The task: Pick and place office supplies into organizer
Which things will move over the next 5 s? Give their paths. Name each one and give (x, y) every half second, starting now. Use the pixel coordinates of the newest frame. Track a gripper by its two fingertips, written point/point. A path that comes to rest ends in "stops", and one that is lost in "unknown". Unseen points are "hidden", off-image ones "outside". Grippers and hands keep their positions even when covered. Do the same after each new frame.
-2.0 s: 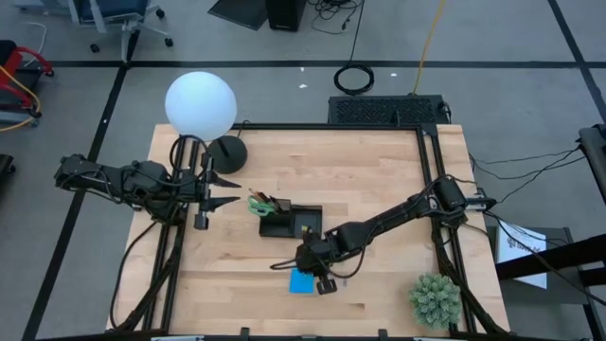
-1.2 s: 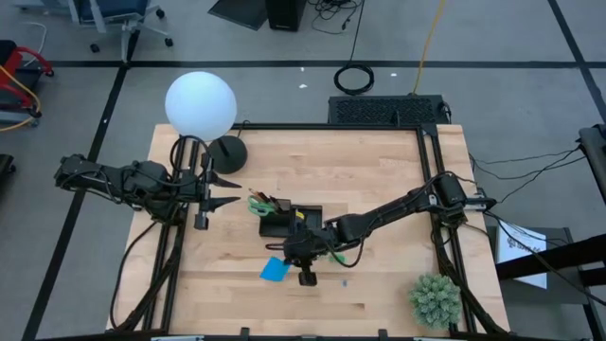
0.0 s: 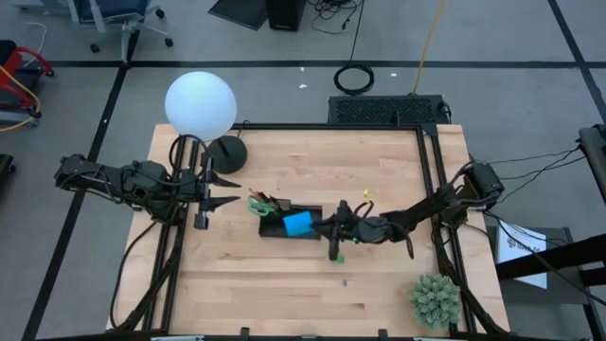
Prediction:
robot's right gripper: (309, 224)/(309, 224) (310, 218)/(310, 218) (313, 220)/(313, 220) (314, 220)/(314, 220) (312, 223)/(314, 219) (304, 237)/(305, 230) (312, 245)/(312, 231) (332, 253)/(331, 239) (342, 261)/(340, 247) (340, 268)/(339, 254) (338, 268)/(336, 255)

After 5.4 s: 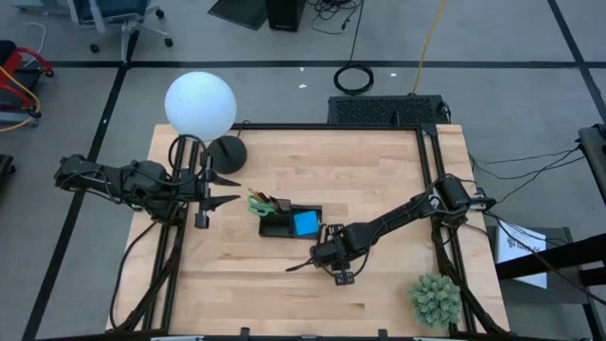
robot's right gripper: (333, 263)/(333, 257) (332, 258)/(332, 257) (328, 252)/(328, 252) (328, 255)/(328, 254) (324, 263)/(323, 253) (329, 270)/(324, 255) (333, 267)/(324, 249) (335, 264)/(323, 246) (337, 258)/(325, 240) (336, 260)/(326, 247) (334, 259)/(326, 249)

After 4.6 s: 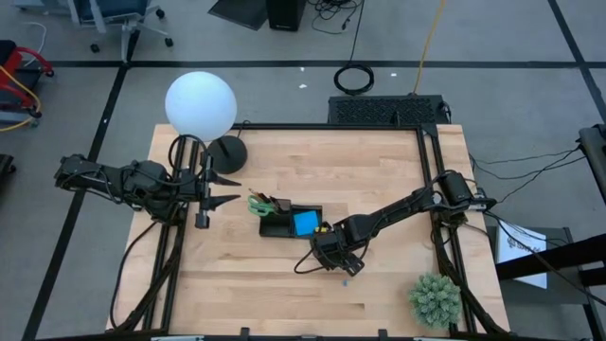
green eraser: hidden hidden hidden hidden hidden hidden hidden (283, 234) (279, 224) stops
robot's right gripper: (336, 260)/(326, 248) (334, 259)/(326, 249) (332, 257)/(328, 252) (326, 257)/(325, 256) (324, 255)/(323, 253) (310, 257)/(308, 255) (292, 248)/(291, 246) (281, 233)/(280, 231) (276, 223)/(275, 221) (272, 227)/(272, 225) (274, 223)/(275, 221)

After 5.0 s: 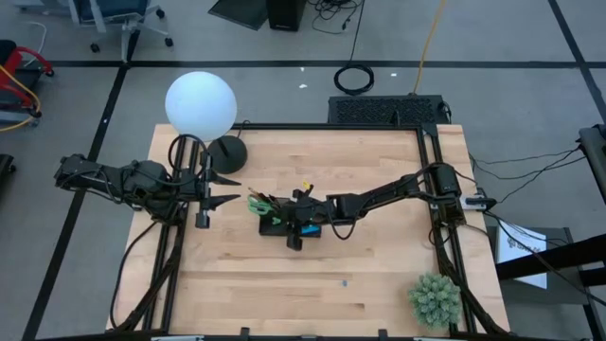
robot's right gripper: (274, 223)/(275, 221) (275, 224)/(276, 221) (276, 227)/(278, 219) (276, 229)/(278, 217) (276, 229)/(278, 217) (275, 231)/(279, 215) (275, 231)/(278, 215) (273, 245)/(273, 228) (281, 256)/(278, 238) (298, 260)/(296, 241) (311, 269)/(309, 250)

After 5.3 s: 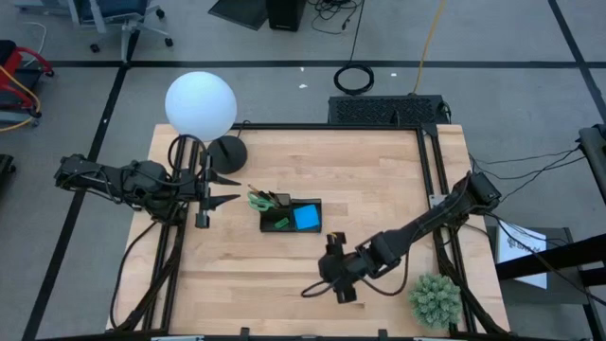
robot's right gripper: (323, 280)/(321, 261) (342, 290)/(340, 272) (346, 289)/(345, 271) (345, 294)/(344, 276) (346, 291)/(345, 277) (346, 288)/(345, 279) (346, 284)/(345, 281) (345, 282)/(345, 280) (337, 281)/(336, 279) (315, 277)/(315, 275) (291, 264)/(290, 261)

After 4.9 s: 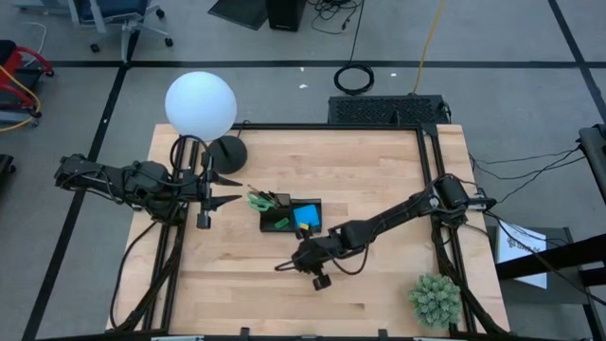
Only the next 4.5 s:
robot's left gripper: (242, 185)/(241, 196) (242, 185)/(241, 196) (242, 185)/(241, 196) (242, 185)/(241, 196) (242, 184)/(241, 195) (241, 184)/(241, 195) (241, 184)/(241, 195) (240, 183)/(240, 194) (228, 180)/(228, 191) (224, 177)/(224, 187)
robot's right gripper: (295, 267)/(295, 265) (283, 246)/(282, 244) (279, 227)/(279, 225) (282, 222)/(282, 220) (282, 218)/(282, 216) (282, 219)/(282, 216) (282, 221)/(281, 214) (277, 229)/(277, 220) (287, 229)/(286, 221) (305, 222)/(305, 213)

